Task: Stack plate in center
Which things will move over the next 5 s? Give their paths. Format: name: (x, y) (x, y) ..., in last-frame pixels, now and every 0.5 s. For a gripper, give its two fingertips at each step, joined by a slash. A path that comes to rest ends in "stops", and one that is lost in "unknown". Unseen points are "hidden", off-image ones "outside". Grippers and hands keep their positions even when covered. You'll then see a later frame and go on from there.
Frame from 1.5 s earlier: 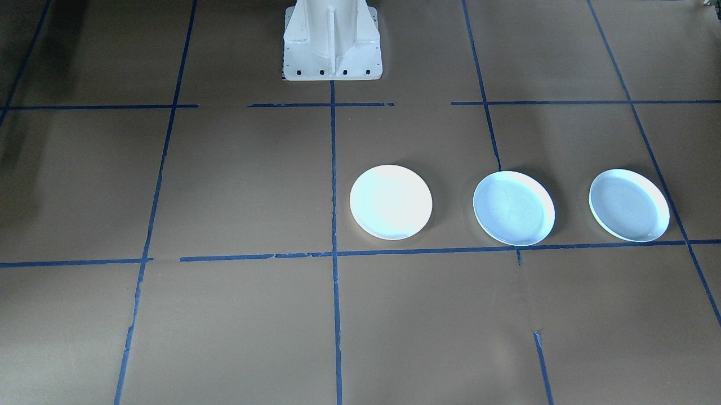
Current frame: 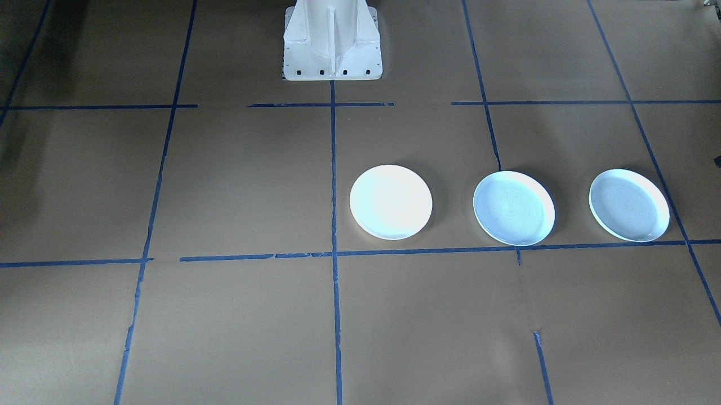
light blue plate: (629, 205) (629, 205) (629, 205) (629, 205) (628, 205) (625, 203) (622, 201) (614, 200) (598, 200) (566, 204) (534, 207)
black gripper: outside outside outside (657, 189)/(659, 195) (653, 197)/(657, 203) (652, 199)/(655, 203) (651, 201)/(654, 204) (645, 202)/(647, 206) (630, 203)/(632, 207) (598, 205)/(600, 210) (566, 208)/(568, 212)

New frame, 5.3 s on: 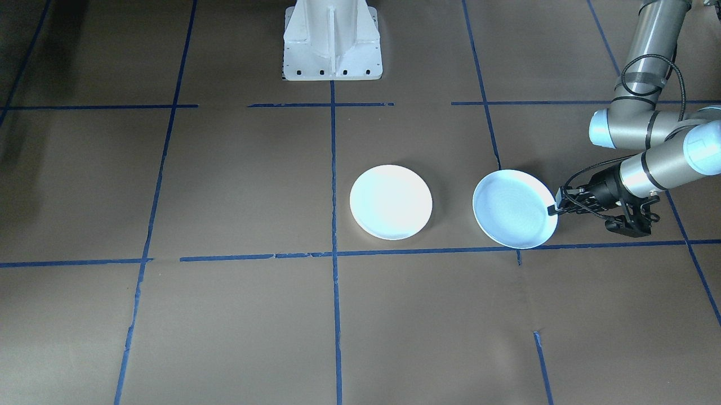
white plate: (391, 202) (391, 202) (391, 202) (391, 202) (391, 202) (391, 202) (391, 202) (391, 202) (390, 202) (390, 202) (406, 202)
black gripper: (548, 209)/(550, 214) (548, 205)/(550, 209) (545, 202)/(548, 207) (539, 203)/(541, 209) (532, 203)/(534, 211) (495, 196)/(497, 204) (451, 187)/(453, 194) (421, 183)/(424, 190) (421, 189)/(424, 195) (421, 195)/(424, 200) (438, 198)/(440, 202)

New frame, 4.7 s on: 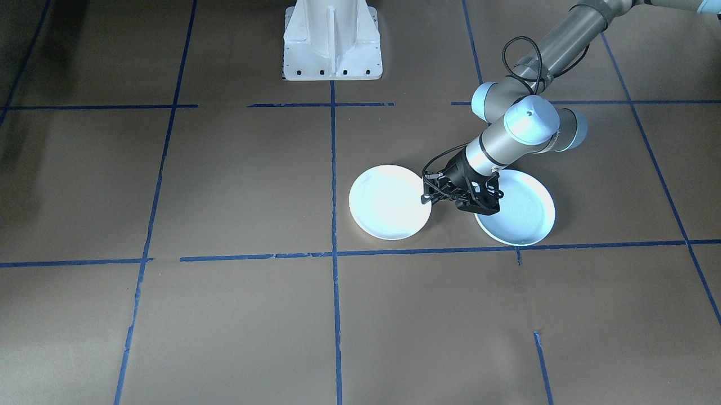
white plate: (390, 202) (420, 201) (449, 200) (479, 198) (494, 200) (507, 202) (521, 203) (521, 206) stops
black gripper: (421, 198)/(424, 202) (453, 198)/(455, 202) (485, 197)/(487, 202) (516, 197)/(518, 201) (531, 198)/(533, 203) (544, 200)/(546, 204) (557, 201)/(559, 206) (557, 203)/(559, 208) (555, 205)/(557, 210) (577, 205)/(580, 210) (613, 203)/(617, 210)

